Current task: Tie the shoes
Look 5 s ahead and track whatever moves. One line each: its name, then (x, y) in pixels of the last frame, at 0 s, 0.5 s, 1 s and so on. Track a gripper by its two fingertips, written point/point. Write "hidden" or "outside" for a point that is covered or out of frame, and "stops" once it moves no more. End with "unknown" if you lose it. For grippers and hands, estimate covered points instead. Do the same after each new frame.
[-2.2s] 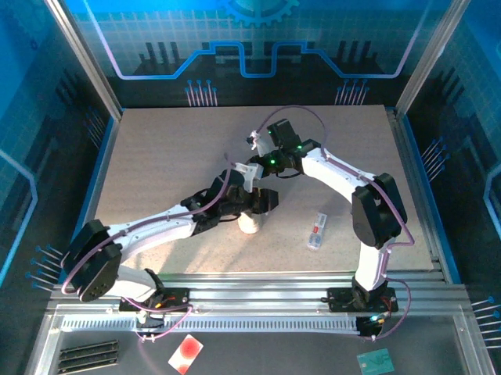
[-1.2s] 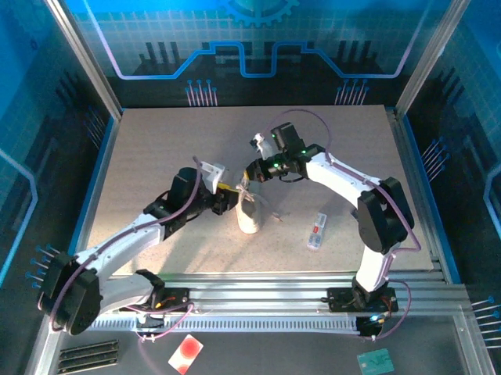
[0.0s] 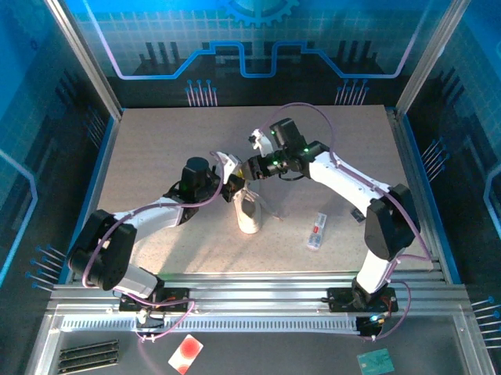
robot's right gripper: (241, 173)/(248, 171) (258, 179)/(265, 176) (246, 184)/(251, 179) (243, 188)/(245, 186) (247, 189)/(248, 189) (245, 190)/(247, 188) (243, 188)/(246, 184) (241, 192)/(244, 187) (245, 193)/(245, 193) (244, 204)/(244, 204) (244, 193)/(246, 191)

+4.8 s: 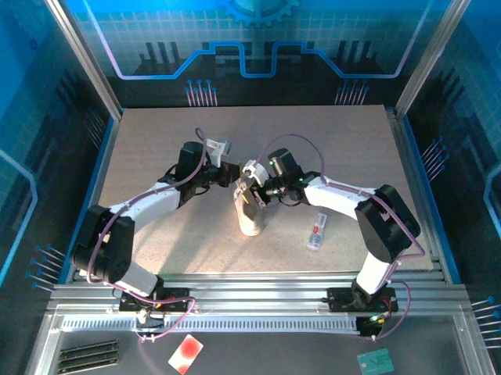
robot's left gripper: (241, 169)/(241, 169) (243, 170)/(243, 170) (243, 171)/(243, 171) (244, 173)/(244, 173) (245, 173)/(245, 173) (245, 174)/(245, 174) (245, 175)/(245, 175) (244, 177)/(244, 177) (243, 178)/(243, 178) (243, 178)/(243, 178) (239, 183)/(239, 183)
robot's right gripper: (243, 196)/(244, 195) (244, 192)/(247, 190) (246, 189)/(252, 184) (249, 184)/(254, 179) (247, 184)/(251, 180) (243, 186)/(247, 183) (249, 187)/(250, 187) (249, 190)/(250, 189) (247, 198)/(249, 193) (247, 199)/(249, 194) (249, 195)/(249, 195)

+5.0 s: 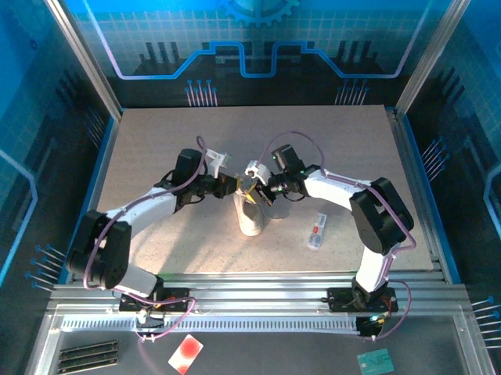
robot's left gripper: (239, 183)/(240, 183) (221, 194)/(230, 203) (232, 172)/(240, 189) (243, 175)/(247, 187) (243, 180)/(245, 190) (247, 185)/(248, 191) (246, 188)/(246, 188) (246, 189)/(246, 189) (246, 189)/(246, 189) (247, 189)/(247, 189) (241, 183)/(244, 193)
robot's right gripper: (249, 195)/(249, 195) (249, 192)/(249, 192) (249, 191)/(249, 191) (251, 189)/(251, 189) (250, 189)/(250, 189) (250, 188)/(250, 188) (251, 187)/(251, 187) (254, 187)/(257, 184) (255, 183)/(260, 180) (248, 189)/(252, 185) (250, 190)/(250, 190)

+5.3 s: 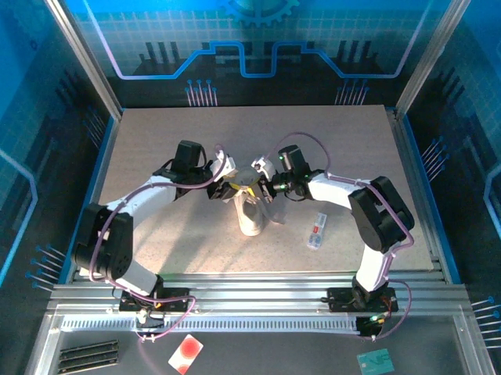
robot's left gripper: (235, 176)/(239, 188) (242, 179)/(245, 187) (244, 181)/(247, 189) (247, 188)/(247, 188) stops
robot's right gripper: (250, 189)/(250, 189) (250, 189)/(250, 189) (250, 189)/(250, 189) (251, 189)/(251, 188) (256, 187)/(260, 182) (251, 188)/(255, 183) (247, 191)/(251, 187) stops

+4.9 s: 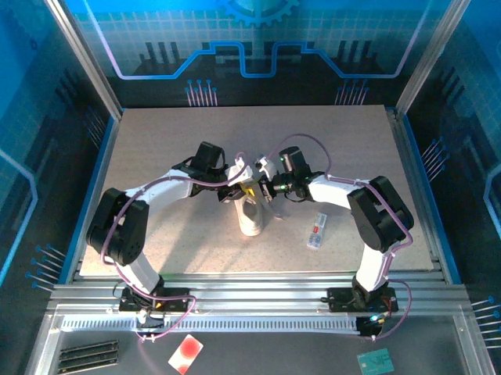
robot's left gripper: (245, 186)/(246, 192) (246, 190)/(246, 190) (243, 186)/(243, 186) (246, 183)/(246, 183) (247, 182)/(247, 182) (246, 182)/(246, 182) (246, 183)/(246, 184) (250, 181)/(250, 181) (241, 176)/(247, 190) (229, 185)/(235, 197) (234, 196)/(240, 207)
robot's right gripper: (250, 189)/(250, 188) (250, 189)/(250, 189) (260, 177)/(263, 174) (253, 177)/(257, 175) (249, 181)/(254, 180) (248, 183)/(252, 183) (248, 184)/(248, 184) (258, 179)/(258, 179) (259, 180)/(259, 180) (255, 176)/(255, 176) (252, 175)/(252, 175)

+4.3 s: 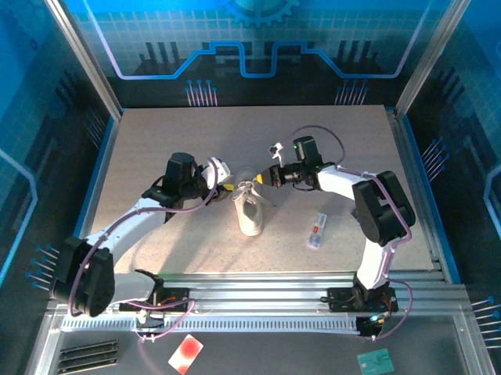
robot's left gripper: (226, 175)/(232, 186) (230, 192)/(238, 205) (239, 202)/(239, 203) (253, 200)/(254, 202) (253, 191)/(259, 203) (229, 161)/(237, 167) (240, 167)/(249, 167) (244, 175)/(253, 174) (247, 175)/(247, 175) (240, 176)/(240, 176) (233, 187)/(233, 187)
robot's right gripper: (258, 178)/(258, 178) (253, 177)/(253, 177) (249, 174)/(249, 174) (243, 174)/(243, 174) (245, 167)/(252, 165) (262, 178)/(271, 174) (255, 201)/(265, 196) (254, 202)/(263, 198) (259, 199)/(259, 199) (265, 192)/(265, 192) (269, 185)/(269, 185)

